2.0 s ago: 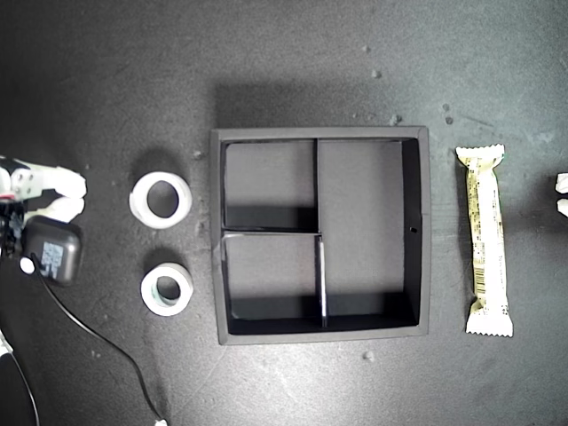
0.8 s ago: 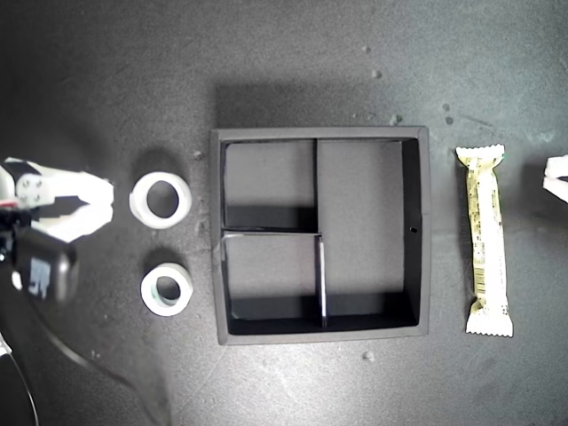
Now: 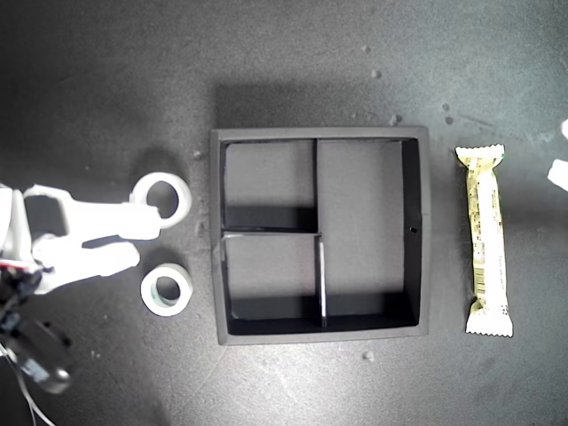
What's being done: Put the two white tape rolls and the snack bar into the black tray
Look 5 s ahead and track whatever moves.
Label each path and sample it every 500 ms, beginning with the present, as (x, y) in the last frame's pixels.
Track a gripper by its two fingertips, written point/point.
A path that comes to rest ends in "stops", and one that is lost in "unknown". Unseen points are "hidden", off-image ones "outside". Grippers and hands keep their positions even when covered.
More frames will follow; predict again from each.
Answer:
larger white tape roll: (161, 200) (161, 200) (163, 196) (165, 192) (156, 192) (166, 195) (222, 191) (255, 182) (264, 185) stops
yellow-green snack bar: (486, 241) (486, 241) (486, 241) (486, 241) (489, 241) (499, 245) (499, 276) (458, 298) (390, 259) (363, 243) (363, 243)
robot's left gripper: (144, 251)/(155, 233) (136, 233)/(151, 214) (133, 233)/(147, 214) (147, 222)/(160, 204) (144, 215)/(145, 213) (147, 221)/(148, 219) (202, 213)/(204, 211) (247, 205)/(249, 203) (246, 206)/(269, 184) (107, 321)/(127, 296) (128, 321)/(143, 302)
robot's right gripper: (550, 174)/(559, 146) (519, 225)/(498, 203) (517, 247)/(485, 225) (516, 250)/(484, 231) (500, 255)/(474, 242) (503, 254)/(487, 246) (522, 279)/(510, 274) (433, 331)/(420, 333) (399, 281)/(367, 280) (510, 285)/(491, 282) (559, 252)/(558, 252)

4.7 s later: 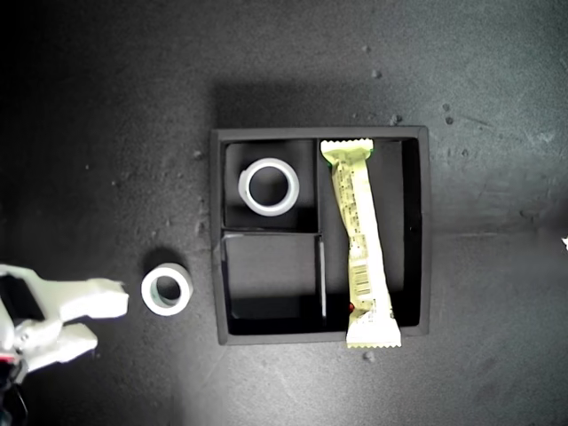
smaller white tape roll: (167, 289) (167, 289) (166, 289) (162, 286) (188, 291) (258, 309) (276, 287) (278, 285) (275, 288) stops
robot's left gripper: (100, 334)/(117, 312) (138, 321)/(153, 303) (143, 329)/(158, 311) (146, 317)/(161, 300) (153, 294)/(154, 292) (239, 329)/(241, 326) (247, 301)/(249, 298) (272, 331)/(301, 308) (123, 240)/(126, 234) (87, 216)/(87, 215) (85, 217)/(85, 216)
robot's right gripper: outside (552, 250)/(552, 250) (549, 250)/(549, 250) (545, 260)/(545, 260) (526, 238)/(526, 238) (540, 201)/(540, 200) (561, 209)/(561, 200) (562, 234)/(560, 225) (561, 203)/(562, 193) stops

